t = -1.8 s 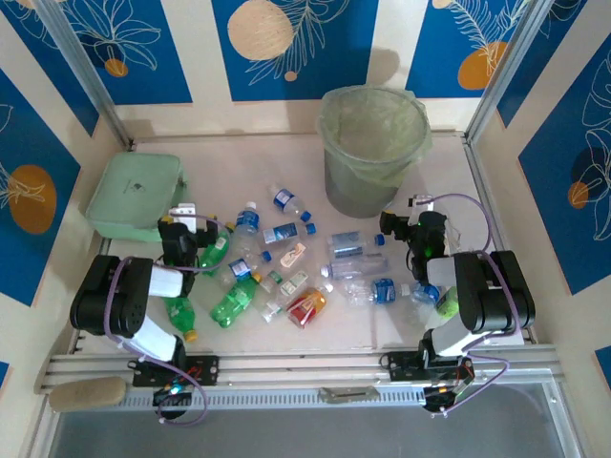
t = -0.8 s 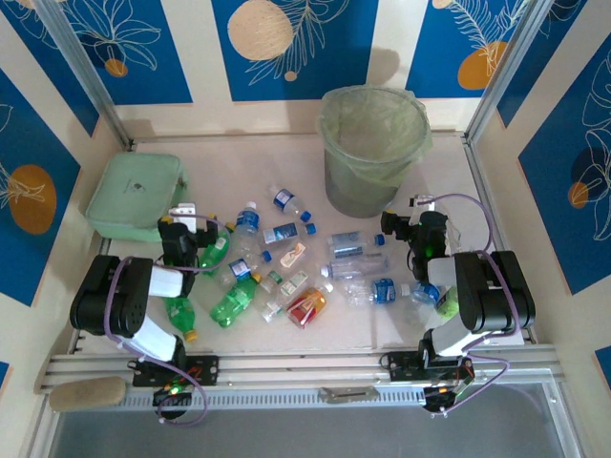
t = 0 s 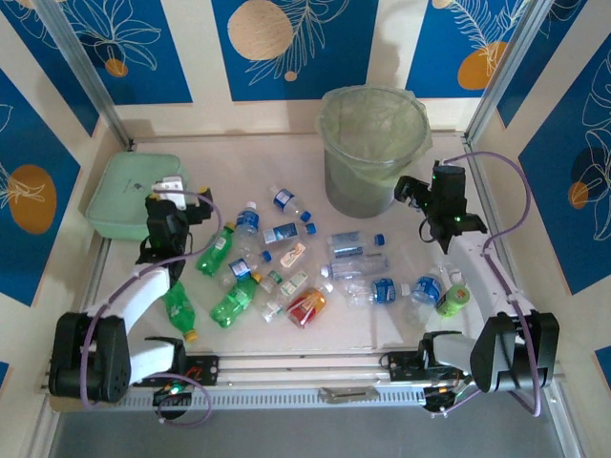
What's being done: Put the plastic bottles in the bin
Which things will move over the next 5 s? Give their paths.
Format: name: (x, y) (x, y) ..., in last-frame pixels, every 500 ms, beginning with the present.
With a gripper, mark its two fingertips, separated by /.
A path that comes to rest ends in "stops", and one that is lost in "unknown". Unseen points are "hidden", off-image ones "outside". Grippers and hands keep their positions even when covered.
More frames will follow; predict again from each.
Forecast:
clear bottle with white label: (440, 244) (440, 244) (440, 244) (439, 243) (433, 239) (436, 215) (440, 150) (397, 95) (366, 105) (361, 144) hidden
robot's left gripper: (164, 189)/(200, 185) (219, 208)/(249, 208) (252, 219)/(278, 223) (242, 220)/(270, 223) (233, 219)/(262, 220) (208, 218)/(237, 212) (196, 221)/(222, 210) (203, 227)/(228, 217) (195, 233)/(222, 224) stops
robot's right gripper: (412, 185)/(445, 198) (421, 221)/(454, 233) (433, 227)/(461, 236) (429, 229)/(453, 237) (425, 231)/(445, 236) (432, 209)/(450, 214) (446, 146)/(464, 155) (392, 73)/(410, 80) (357, 105)/(374, 108) (355, 124)/(378, 129) (358, 102)/(390, 109)

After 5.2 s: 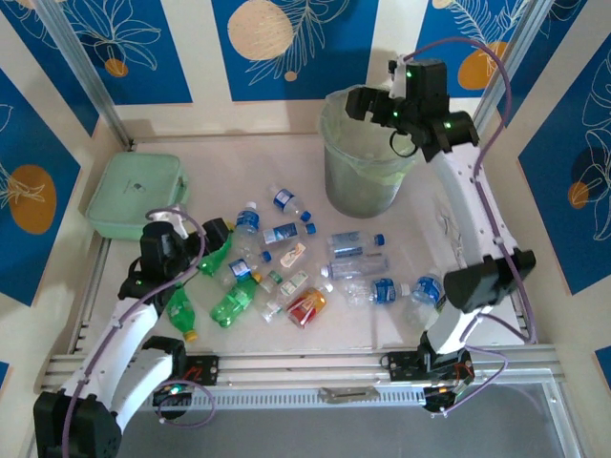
green bottle with yellow cap: (180, 309) (180, 309) (180, 309) (183, 308) (185, 305) (199, 256) (245, 231) (274, 224) (275, 220) (283, 210) (311, 171)
robot's left gripper: (192, 229)/(220, 218) (172, 262)/(204, 247) (157, 298)/(188, 275) (169, 309)/(193, 290) (173, 301)/(190, 289) (183, 250)/(200, 243) (244, 214)/(258, 218) (275, 213)/(288, 220) (272, 208)/(286, 215) (264, 204)/(291, 218) (224, 213)/(254, 214)
robot's right gripper: (358, 100)/(394, 107) (339, 179)/(371, 183) (327, 193)/(358, 196) (327, 189)/(359, 193) (328, 188)/(360, 193) (315, 190)/(344, 194) (292, 185)/(315, 188) (271, 194)/(293, 197) (267, 198)/(286, 199) (274, 193)/(289, 195) (313, 155)/(329, 157)

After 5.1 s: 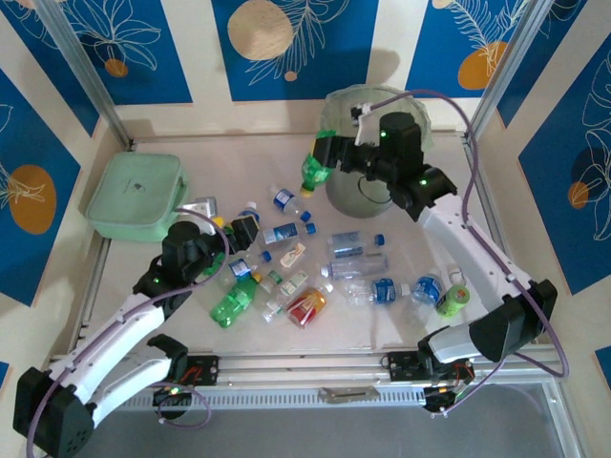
green bottle with yellow cap: (318, 162) (364, 127) (387, 124) (372, 168) stops
green can: (453, 301) (453, 301) (453, 301) hidden (453, 301) (453, 301) (453, 301) (454, 305) (458, 315) (463, 322) (462, 322)
robot's left gripper: (220, 215)/(250, 212) (223, 228)/(249, 220) (231, 232)/(256, 224) (235, 233)/(259, 226) (247, 233)/(271, 229) (260, 229)/(285, 231) (261, 226)/(286, 230) (260, 225)/(285, 229) (257, 222)/(283, 226) stops
robot's right gripper: (319, 140)/(336, 141) (388, 90)/(410, 93) (384, 106)/(405, 109) (369, 115)/(399, 121) (380, 104)/(414, 111) (399, 182)/(432, 195) (419, 251)/(450, 273) (426, 258)/(457, 281) (414, 265)/(445, 286) (414, 265)/(445, 286) (410, 272)/(440, 292)

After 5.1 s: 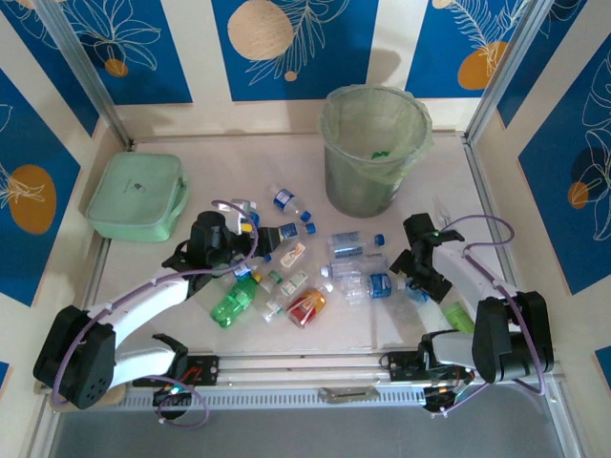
clear bottle with blue label and white cap: (414, 297) (415, 270) (416, 243) (408, 180) (393, 94) (371, 94) (360, 164) stops
robot's left gripper: (253, 222)/(280, 226) (251, 223)/(277, 226) (248, 223)/(275, 226) (213, 219)/(239, 211) (202, 233)/(228, 224) (199, 240)/(225, 230) (199, 240)/(226, 230) (212, 236)/(237, 230) (240, 228)/(265, 228) (249, 229)/(274, 231) (247, 228)/(273, 229)
robot's right gripper: (409, 274)/(437, 294) (410, 279)/(428, 293) (415, 241)/(433, 254) (417, 154)/(435, 166) (393, 75)/(412, 84) (368, 80)/(387, 86) (364, 74)/(391, 84) (363, 116)/(391, 125) (377, 212)/(401, 230) (383, 267)/(402, 293) (379, 276)/(394, 304)

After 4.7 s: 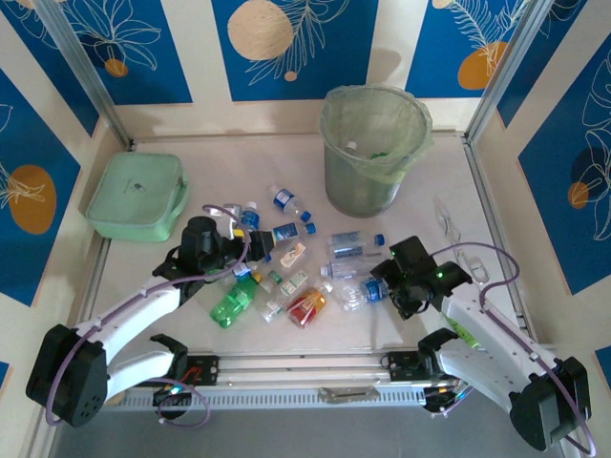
clear bottle with blue label and white cap: (366, 291) (361, 289) (364, 295) (363, 293) (362, 288) (382, 260) (410, 188) (404, 132) (371, 106) (364, 130) (364, 166)
robot's left gripper: (248, 228)/(273, 230) (246, 227)/(272, 229) (243, 227)/(270, 229) (243, 227)/(269, 228) (242, 228)/(269, 228) (210, 222)/(236, 214) (204, 225)/(228, 214) (204, 230)/(228, 219) (203, 235)/(227, 224) stops
robot's right gripper: (383, 276)/(401, 302) (374, 272)/(388, 300) (373, 278)/(386, 300) (372, 277)/(383, 294) (372, 271)/(384, 287) (390, 242)/(403, 258) (424, 171)/(439, 186) (425, 71)/(440, 85) (374, 74)/(391, 83) (357, 103)/(374, 109) (352, 94)/(381, 104)

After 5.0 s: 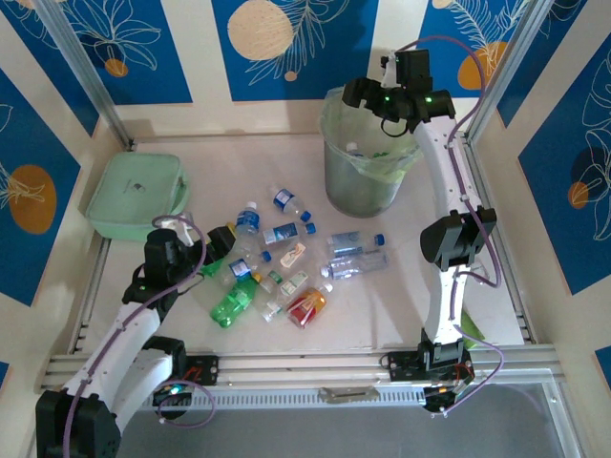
green bottle with yellow cap: (216, 250) (216, 250) (216, 250) (216, 250) (216, 248) (215, 243) (215, 239) (213, 226) (237, 208) (277, 213) (287, 216)
robot's left gripper: (205, 238)/(229, 227) (195, 244)/(222, 232) (194, 252)/(223, 242) (190, 260)/(221, 250) (194, 254)/(223, 247) (199, 248)/(227, 241) (206, 245)/(223, 242) (203, 236)/(221, 232) (228, 213)/(243, 212) (278, 220)/(290, 226) (285, 222)/(297, 229)
robot's right gripper: (352, 94)/(381, 104) (344, 108)/(376, 117) (335, 179)/(365, 186) (322, 197)/(350, 208) (320, 198)/(347, 209) (319, 194)/(346, 205) (320, 194)/(348, 206) (320, 194)/(348, 206) (297, 193)/(322, 202) (277, 197)/(299, 203) (279, 199)/(295, 204)

